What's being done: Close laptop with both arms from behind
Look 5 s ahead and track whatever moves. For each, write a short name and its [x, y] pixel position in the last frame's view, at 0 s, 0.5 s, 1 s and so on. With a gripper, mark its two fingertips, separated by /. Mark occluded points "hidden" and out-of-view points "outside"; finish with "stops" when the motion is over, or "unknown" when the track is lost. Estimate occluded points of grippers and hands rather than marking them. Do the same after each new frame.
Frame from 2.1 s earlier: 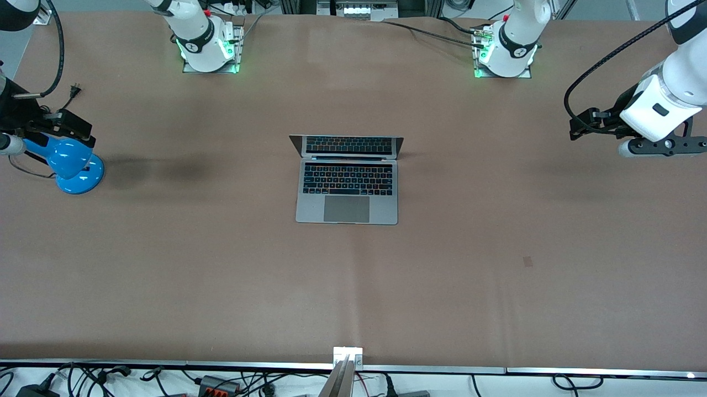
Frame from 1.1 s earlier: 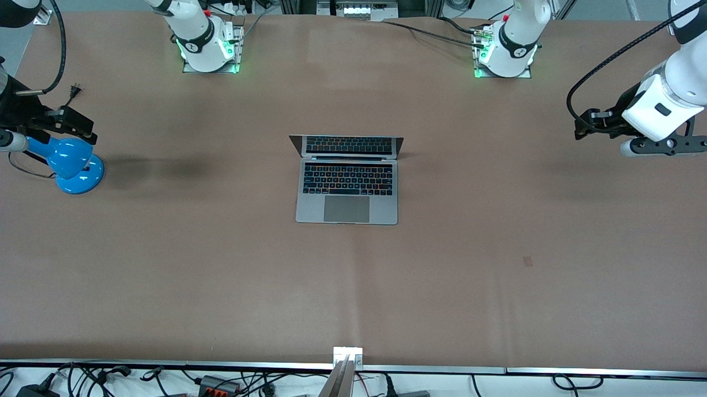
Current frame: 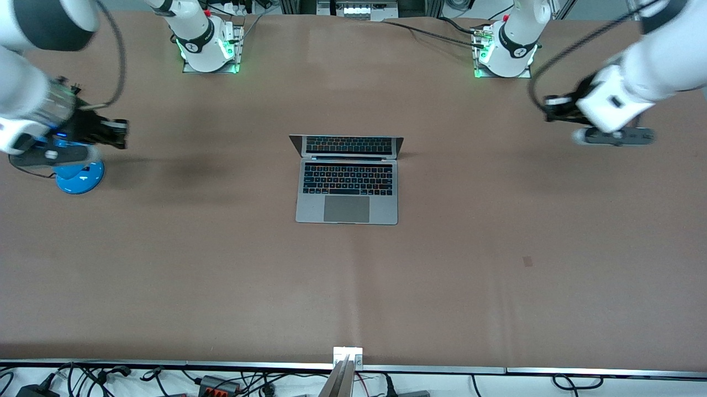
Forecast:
robot's left gripper: [549, 118]/[549, 118] [459, 125]/[459, 125] [408, 132]/[408, 132] [397, 135]/[398, 135] [395, 129]/[395, 130] [403, 126]/[403, 126] [394, 116]/[394, 116] [388, 127]/[388, 127] [389, 140]/[389, 140] [392, 156]/[393, 156] [392, 171]/[392, 171]
robot's right gripper: [122, 145]/[122, 145] [200, 142]/[200, 142] [256, 126]/[257, 126] [284, 112]/[285, 112] [291, 111]/[292, 111] [290, 122]/[290, 122] [296, 116]/[296, 116] [304, 122]/[305, 122] [308, 139]/[308, 139] [308, 163]/[308, 163] [310, 181]/[311, 181]

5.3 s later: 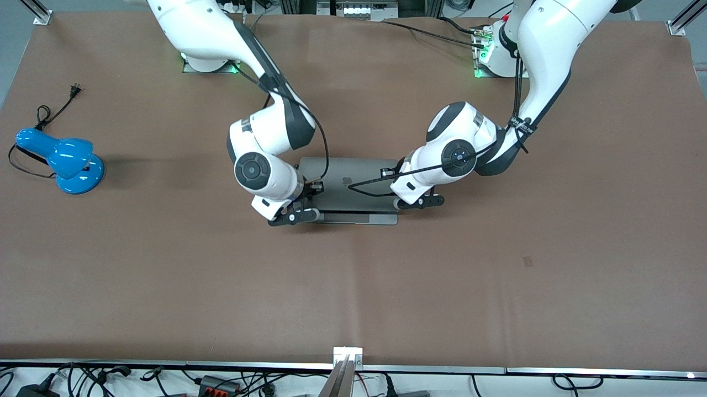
robot's left gripper: [392, 175]/[392, 175] [392, 187]/[392, 187] [390, 190]/[390, 190] [391, 192]/[391, 192] [391, 193]/[392, 193] [415, 187]/[416, 187] [478, 164]/[478, 164] [543, 142]/[544, 142] [546, 138]/[546, 138] [545, 136]/[549, 135] [556, 146]/[575, 144]
robot's right gripper: [309, 194]/[309, 194] [309, 204]/[310, 204] [310, 204]/[310, 204] [309, 207]/[309, 207] [308, 209]/[308, 209] [283, 219]/[283, 219] [219, 206]/[224, 206] [170, 201]/[203, 201] [86, 202]/[128, 207] [27, 195]/[71, 200] [33, 182]/[76, 185]

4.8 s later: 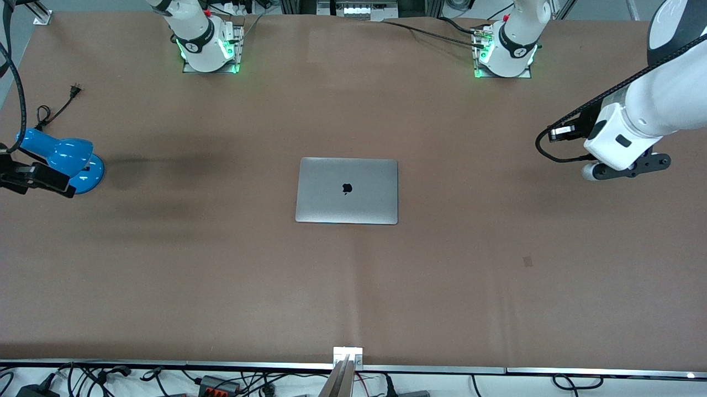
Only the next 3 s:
robot's left gripper: [551, 138]/[560, 137] [559, 151]/[594, 148] [572, 146]/[615, 142] [570, 137]/[611, 134] stops
robot's right gripper: [29, 190]/[72, 193] [38, 168]/[82, 171] [43, 153]/[87, 155] [42, 148]/[86, 151] stops

